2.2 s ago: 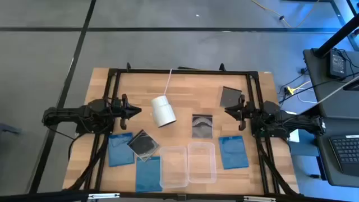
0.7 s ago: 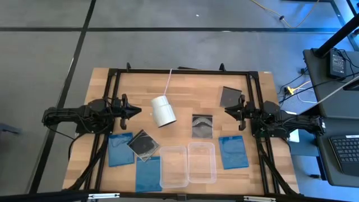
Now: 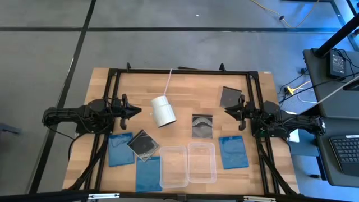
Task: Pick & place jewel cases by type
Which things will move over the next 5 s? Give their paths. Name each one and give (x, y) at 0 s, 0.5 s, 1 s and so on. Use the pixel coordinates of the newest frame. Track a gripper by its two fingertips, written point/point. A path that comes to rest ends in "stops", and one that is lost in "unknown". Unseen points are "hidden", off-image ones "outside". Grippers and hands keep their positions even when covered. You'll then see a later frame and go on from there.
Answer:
robot's left gripper: (142, 110)/(142, 111) (142, 110)/(142, 111) (142, 110)/(142, 111) (141, 107)/(141, 108) (141, 102)/(141, 103) (140, 96)/(140, 97) (141, 98)/(141, 98) (141, 98)/(141, 98) (141, 98)/(141, 98) (146, 105)/(146, 106) (144, 105)/(144, 107)

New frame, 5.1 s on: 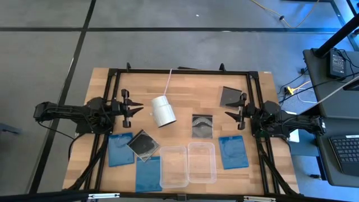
robot's left gripper: (144, 105)/(144, 107) (143, 103)/(143, 109) (142, 103)/(141, 111) (152, 117)/(151, 125) (149, 141)/(147, 149) (143, 155)/(140, 163) (140, 154)/(137, 161) (140, 153)/(138, 158) (140, 152)/(139, 157) (138, 151)/(136, 156) (138, 147)/(136, 152)

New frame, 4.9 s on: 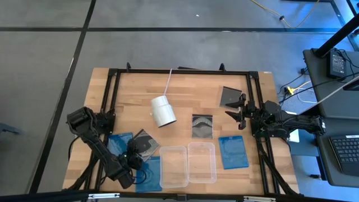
black jewel case: (144, 145) (145, 143) (146, 142) (147, 141) (147, 141) (147, 140) (149, 139) (151, 139) (162, 155) (170, 167) (172, 165)
robot's left gripper: (138, 147)/(136, 152) (137, 148)/(137, 151) (138, 148)/(138, 150) (139, 147)/(139, 148) (141, 146)/(141, 147) (141, 144)/(141, 145) (141, 142)/(141, 143) (139, 141)/(139, 142) (154, 158)/(154, 159) (161, 164)/(161, 164) (166, 161)/(165, 161)

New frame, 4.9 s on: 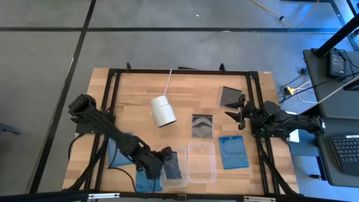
robot's left gripper: (165, 162)/(164, 163) (167, 160)/(166, 160) (167, 158)/(166, 159) (165, 153)/(162, 155) (163, 141)/(161, 145) (169, 133)/(168, 137) (172, 131)/(171, 135) (172, 131)/(171, 135) (179, 138)/(177, 142) stops
robot's right gripper: (225, 112)/(225, 105) (225, 112)/(225, 105) (225, 112)/(225, 105) (225, 112)/(225, 105) (225, 112)/(225, 105) (226, 116)/(225, 110) (225, 121)/(226, 116) (230, 134)/(234, 130) (243, 150)/(247, 146) (242, 150)/(247, 147) (242, 148)/(246, 144)

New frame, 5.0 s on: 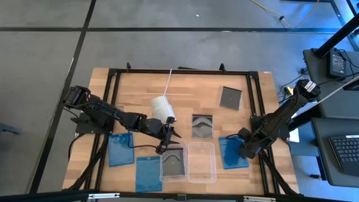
black jewel case: (203, 126) (200, 126) (198, 126) (197, 126) (195, 125) (190, 122) (185, 121) (183, 120) stops
blue jewel case: (233, 152) (227, 143) (226, 136) (224, 135) (223, 133) (219, 126) (215, 121) (213, 119) stops
robot's left gripper: (181, 138)/(180, 142) (182, 134)/(181, 139) (182, 134)/(181, 138) (182, 135)/(181, 139) (182, 135)/(181, 139) (184, 123)/(183, 127) (189, 114)/(189, 118) (197, 116)/(197, 119) (198, 117)/(198, 120) (199, 117)/(198, 123) (200, 117)/(199, 124)
robot's right gripper: (242, 148)/(246, 144) (235, 136)/(240, 133) (230, 125)/(235, 121) (225, 129)/(228, 124) (225, 134)/(228, 129) (218, 123)/(221, 118) (214, 119)/(216, 114) (211, 115)/(214, 110) (211, 115)/(214, 110) (209, 114)/(212, 109) (210, 117)/(212, 112)

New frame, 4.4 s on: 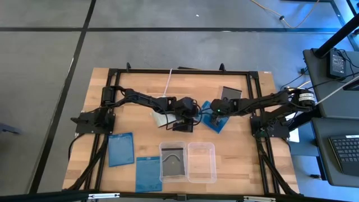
robot's left gripper: (199, 117)/(198, 122) (200, 117)/(199, 124) (200, 117)/(200, 124) (200, 114)/(199, 121) (202, 116)/(201, 123) (202, 116)/(200, 122) (201, 112)/(199, 119) (200, 109)/(199, 116) (200, 110)/(199, 116) (200, 110)/(199, 117) (204, 110)/(202, 117)
robot's right gripper: (210, 114)/(213, 110) (210, 117)/(213, 113) (209, 116)/(212, 111) (211, 112)/(216, 105) (210, 108)/(216, 103) (210, 108)/(215, 104) (208, 111)/(213, 108) (207, 115)/(209, 113) stops

